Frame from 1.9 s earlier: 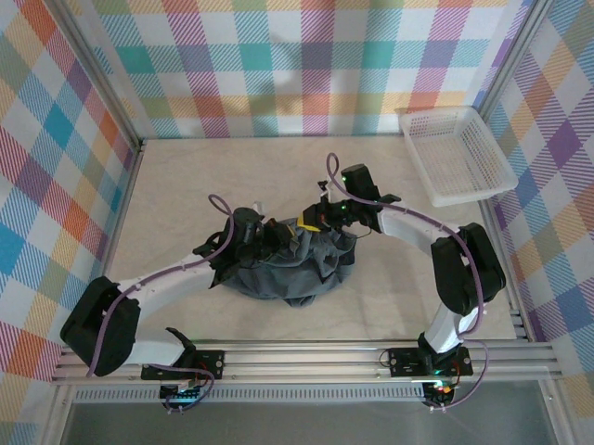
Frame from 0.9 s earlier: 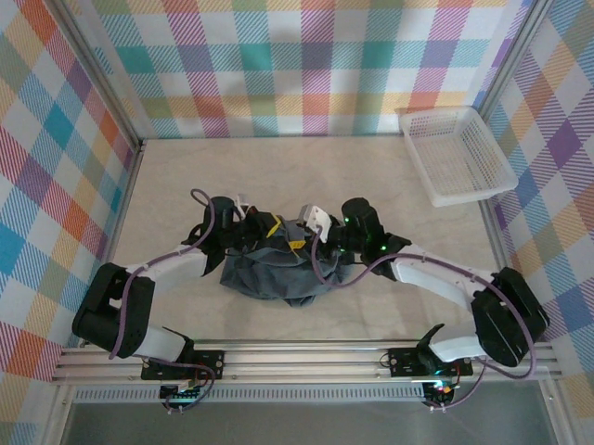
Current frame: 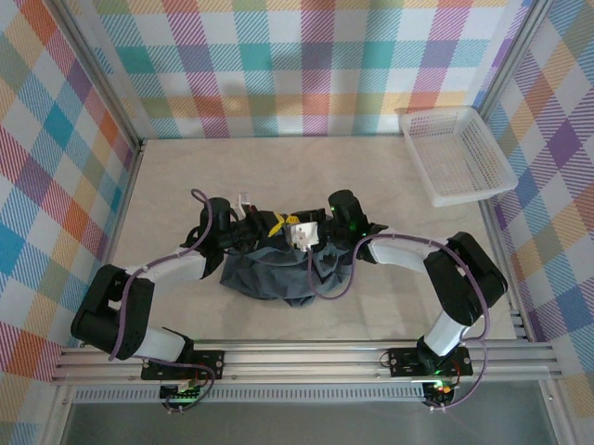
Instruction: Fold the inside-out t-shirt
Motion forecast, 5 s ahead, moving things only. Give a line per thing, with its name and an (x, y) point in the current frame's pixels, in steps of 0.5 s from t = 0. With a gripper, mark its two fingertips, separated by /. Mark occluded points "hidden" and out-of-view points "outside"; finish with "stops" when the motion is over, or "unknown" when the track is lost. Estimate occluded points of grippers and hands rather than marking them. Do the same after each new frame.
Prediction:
robot's left gripper: (282, 220)/(282, 219) (280, 219)/(280, 219) (259, 230)/(264, 223) (244, 249)/(252, 242) (244, 268)/(246, 267) (244, 270)/(246, 269) (248, 259)/(252, 257) (250, 263)/(256, 261) (250, 263)/(256, 261) (244, 264)/(252, 261) (224, 267)/(238, 261)
robot's right gripper: (289, 236)/(288, 222) (281, 234)/(280, 227) (277, 231)/(277, 231) (272, 231)/(273, 216) (287, 237)/(287, 237) (324, 245)/(327, 241) (301, 201)/(307, 196) (298, 231)/(305, 223) (295, 233)/(298, 229) (299, 211)/(299, 211) (309, 228)/(309, 228)

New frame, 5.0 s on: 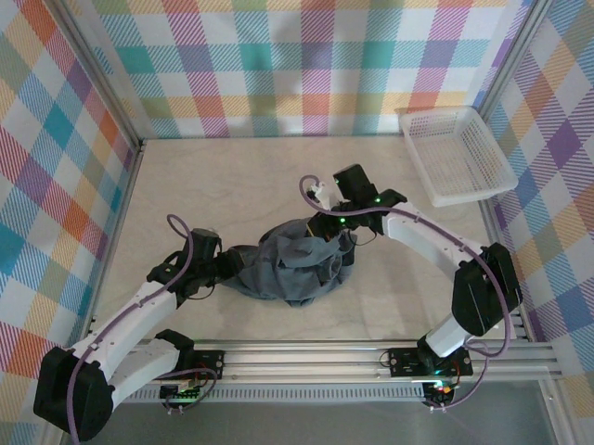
dark gray t-shirt: (295, 262) (295, 262) (295, 262) (295, 262) (295, 262) (295, 262) (294, 261) (289, 239) (269, 178) (265, 231) (262, 233)
robot's left gripper: (224, 267)/(238, 261) (227, 268)/(240, 262) (227, 268)/(241, 262) (228, 267)/(242, 260) (228, 268)/(242, 261) (228, 269)/(242, 261) (218, 260)/(232, 251) (219, 220)/(219, 220) (163, 185)/(164, 185) (198, 279)/(207, 272) (199, 262)/(213, 255)
robot's right gripper: (309, 228)/(309, 227) (306, 241)/(308, 240) (306, 239)/(306, 239) (305, 243)/(311, 241) (306, 245)/(312, 243) (311, 245)/(311, 245) (332, 214)/(332, 214) (344, 180)/(344, 180) (407, 112)/(407, 112) (394, 222)/(394, 222) (371, 221)/(371, 221)

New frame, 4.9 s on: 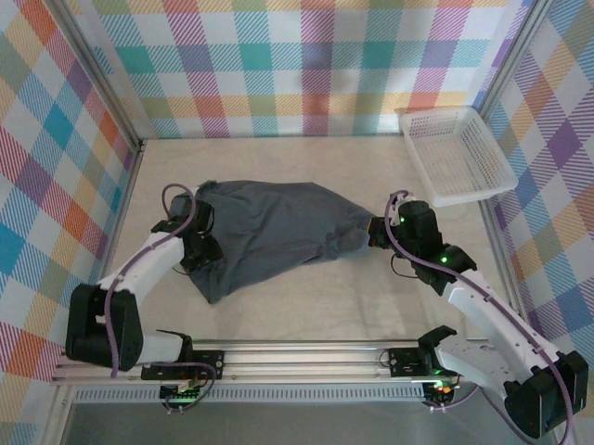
dark gray t-shirt: (262, 233) (261, 233) (268, 215) (284, 194) (279, 205) (269, 223) (261, 237) (260, 236) (258, 229) stops
robot's left gripper: (200, 262)/(214, 255) (215, 254)/(216, 254) (127, 98)/(128, 98) (63, 109)/(63, 108) (139, 100)/(139, 100) (181, 133)/(197, 123) (306, 281)/(322, 296) (317, 285)/(317, 285) (305, 229)/(305, 229) (311, 228)/(312, 228) (275, 251)/(295, 250)
robot's right gripper: (372, 222)/(372, 222) (371, 219)/(371, 219) (415, 74)/(415, 74) outside outside (359, 99)/(376, 100) (379, 235)/(397, 240) (380, 232)/(398, 237) (337, 256)/(350, 251) (301, 242)/(312, 238) (307, 237)/(307, 237)

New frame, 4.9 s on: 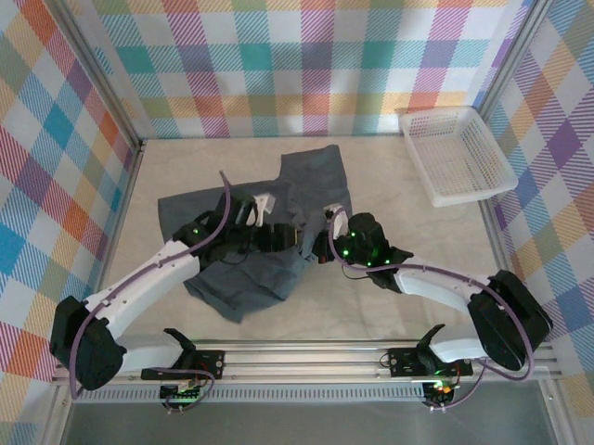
dark gray t-shirt: (260, 229) (260, 228) (272, 232) (279, 234) stops
robot's left gripper: (275, 238)/(294, 237) (259, 260)/(260, 260) (271, 248)/(288, 245) (312, 243)/(320, 240) (305, 246)/(306, 246) (281, 250)/(291, 249) (299, 217)/(318, 222) (309, 209)/(309, 209) (299, 217)/(300, 217) (294, 204)/(295, 203) (294, 203)/(295, 203)
robot's right gripper: (306, 238)/(306, 238) (330, 214)/(330, 214) (328, 223)/(328, 223) (327, 221)/(327, 221) (329, 213)/(329, 213) (342, 200)/(342, 200) (332, 208)/(332, 208) (351, 220)/(351, 220) (319, 231)/(326, 227) (308, 266)/(312, 265) (306, 240)/(323, 229)

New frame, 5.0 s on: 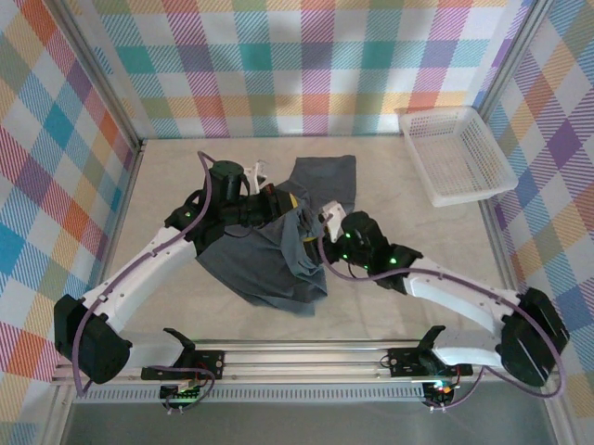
dark gray t-shirt: (280, 237) (274, 241) (273, 253) (269, 255) (267, 254) (268, 254) (275, 256) stops
robot's left gripper: (294, 203)/(295, 203) (267, 200)/(267, 200) (248, 218)/(261, 215) (274, 241)/(278, 241) (250, 255)/(250, 255) (234, 258)/(249, 251) (276, 253)/(289, 248) (286, 237)/(286, 237) (285, 241)/(285, 241) (261, 237)/(262, 237) (249, 234)/(260, 235)
robot's right gripper: (306, 241)/(323, 229) (291, 235)/(291, 235) (301, 234)/(301, 234) (299, 231)/(299, 231) (306, 238)/(306, 238) (305, 249)/(305, 249) (300, 259)/(300, 259) (328, 280)/(336, 279) (309, 256)/(319, 244) (301, 262)/(301, 262) (305, 254)/(305, 254)

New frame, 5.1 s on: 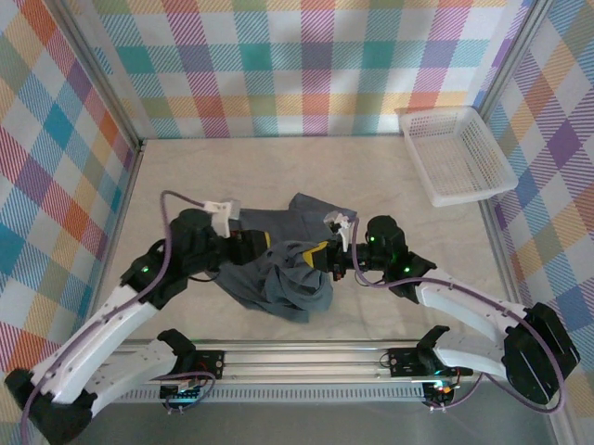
robot's left gripper: (257, 237)/(268, 237) (277, 254)/(278, 253) (274, 237)/(274, 236) (277, 250)/(278, 249) stops
robot's right gripper: (304, 255)/(304, 255) (303, 252)/(303, 252) (330, 266)/(336, 262) (295, 260)/(304, 247) (279, 267)/(292, 241) (279, 258)/(292, 236) (275, 262)/(288, 237) (283, 249)/(293, 234) (315, 241)/(326, 233) (291, 267)/(303, 256) (280, 262)/(296, 244)

